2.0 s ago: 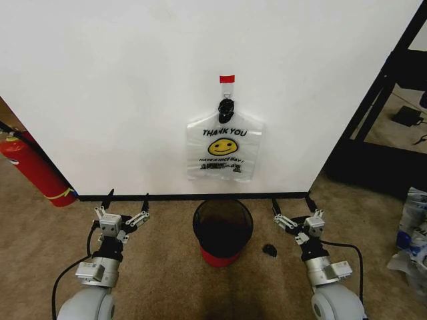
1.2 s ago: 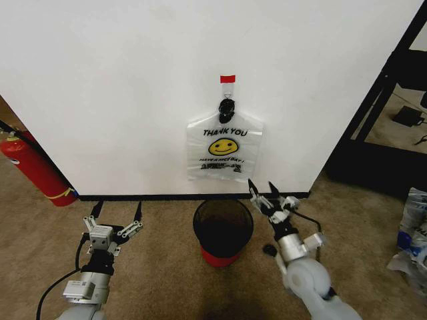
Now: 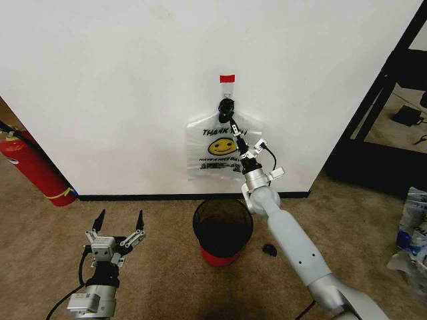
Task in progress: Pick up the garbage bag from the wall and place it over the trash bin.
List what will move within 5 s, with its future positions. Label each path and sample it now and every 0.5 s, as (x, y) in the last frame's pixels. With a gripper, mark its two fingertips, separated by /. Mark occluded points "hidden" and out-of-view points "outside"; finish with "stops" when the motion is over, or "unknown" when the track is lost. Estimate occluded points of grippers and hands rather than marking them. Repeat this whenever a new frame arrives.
robot's right gripper: (233, 124)/(231, 117) (227, 127)/(223, 121) (224, 121)/(220, 115) (225, 118)/(223, 115) (230, 118)/(228, 115) (229, 120)/(225, 118) (228, 118)/(224, 116) (228, 118)/(227, 117) (231, 118)/(231, 117) (229, 120)/(226, 118) (229, 119)/(222, 116)

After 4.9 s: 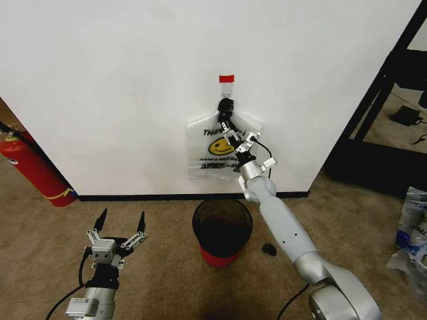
clear plastic bag with smiley print and blue handles: (223, 145) (223, 144) (223, 144) (226, 145) (228, 146) (232, 151) (237, 157) (237, 163) (237, 163) (235, 157) (232, 156)
robot's left gripper: (107, 211)/(141, 213) (107, 211)/(141, 213) (108, 212)/(142, 214) (112, 211)/(145, 213) (115, 210)/(149, 212) (127, 208)/(159, 211) (124, 206)/(156, 209) (126, 205)/(158, 208) (124, 205)/(157, 208) stops
robot's right gripper: (229, 120)/(223, 116) (227, 117)/(224, 115) (226, 116)/(226, 116) (231, 130)/(231, 130) (237, 161)/(237, 161) (249, 182)/(249, 182) (254, 198)/(254, 198) (260, 207)/(260, 207) (263, 212)/(263, 212) (261, 195)/(261, 195) (259, 194)/(255, 197)

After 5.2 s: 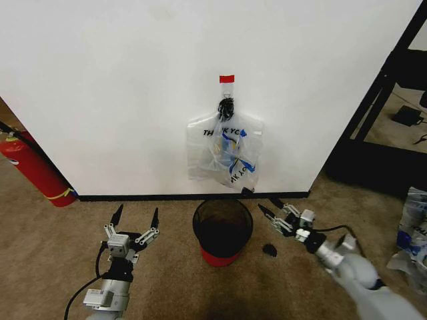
robot's left gripper: (123, 206)/(155, 209) (122, 206)/(154, 208) (113, 207)/(145, 209) (120, 207)/(151, 209) (116, 208)/(148, 210) (116, 209)/(147, 210) (111, 208)/(143, 209) (110, 208)/(142, 209) (111, 208)/(143, 209) (122, 186)/(155, 188) (184, 159)/(208, 178)
robot's right gripper: (269, 198)/(262, 206) (261, 162)/(245, 181) (243, 154)/(235, 177) (255, 158)/(251, 167) (258, 159)/(257, 161) (252, 148)/(245, 165) (240, 151)/(236, 164) (247, 154)/(245, 167) (249, 160)/(248, 162) (261, 147)/(261, 147) (261, 151)/(261, 151)

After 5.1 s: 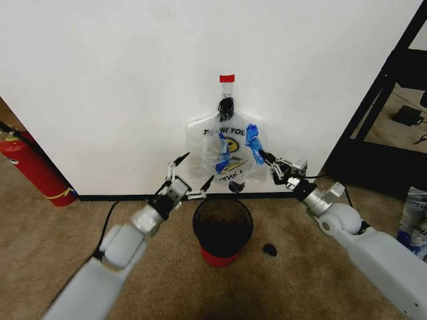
clear plastic bag with smiley print and blue handles: (234, 153) (234, 153) (234, 153) (234, 153) (234, 153) (234, 152) (234, 152) (234, 155) (234, 162) (235, 168) (234, 180)
robot's left gripper: (191, 154)/(213, 175) (216, 143)/(237, 162) (221, 148)/(236, 170) (232, 144)/(243, 165) (221, 147)/(232, 167) (220, 152)/(225, 160) (222, 157)/(223, 157) (224, 149)/(224, 149) (212, 147)/(212, 147) (199, 166)/(199, 166) (195, 176)/(195, 176)
robot's right gripper: (262, 151)/(262, 151) (259, 150)/(259, 150) (258, 151)/(258, 151) (259, 151)/(259, 151) (261, 149)/(261, 149) (258, 146)/(258, 146) (259, 145)/(259, 145) (265, 147)/(265, 147) (274, 156)/(274, 156) (278, 182)/(278, 182) (279, 194)/(279, 194)

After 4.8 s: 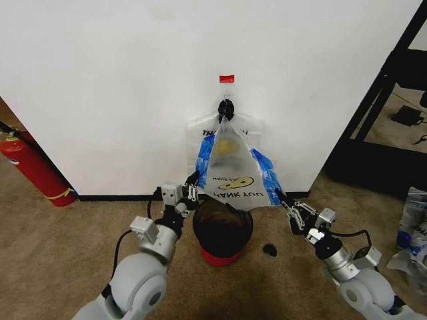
clear plastic bag with smiley print and blue handles: (234, 173) (234, 186) (232, 183) (229, 184) (227, 198) (226, 206) (225, 213) (223, 218) (226, 223) (230, 223) (231, 223)
robot's left gripper: (197, 173)/(197, 173) (196, 177)/(196, 177) (181, 154)/(181, 154) (184, 164)/(185, 164) (180, 178)/(180, 178) (178, 184)/(178, 184) (187, 202)/(187, 202) (184, 214)/(184, 214) (191, 222)/(191, 222) (198, 239)/(198, 239) (196, 221)/(196, 221)
robot's right gripper: (279, 191)/(279, 191) (280, 199)/(280, 199) (287, 173)/(287, 173) (291, 166)/(290, 166) (269, 189)/(269, 189) (259, 194)/(259, 194) (257, 195)/(257, 195) (250, 196)/(250, 196) (261, 215)/(261, 215) (265, 220)/(265, 221) (255, 203)/(255, 203)

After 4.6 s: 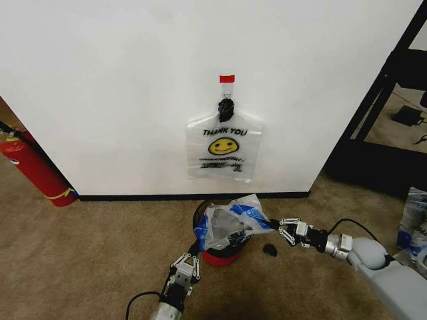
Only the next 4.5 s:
clear plastic bag with smiley print and blue handles: (231, 223) (231, 223) (232, 223) (233, 227) (232, 229) (231, 227) (231, 229) (230, 232) stops
robot's left gripper: (198, 241)/(198, 241) (196, 220)/(196, 220) (202, 230)/(202, 230) (201, 238)/(201, 238) (196, 249)/(196, 249) (197, 248)/(197, 248) (193, 249)/(193, 249) (190, 249)/(194, 254) (177, 255)/(188, 273) (166, 200)/(186, 222)
robot's right gripper: (264, 221)/(264, 221) (254, 204)/(254, 204) (261, 227)/(261, 227) (265, 242)/(265, 242) (265, 239)/(265, 239) (266, 238)/(266, 238) (267, 225)/(267, 225) (266, 226)/(263, 229) (286, 235)/(279, 255) (303, 181)/(285, 201)

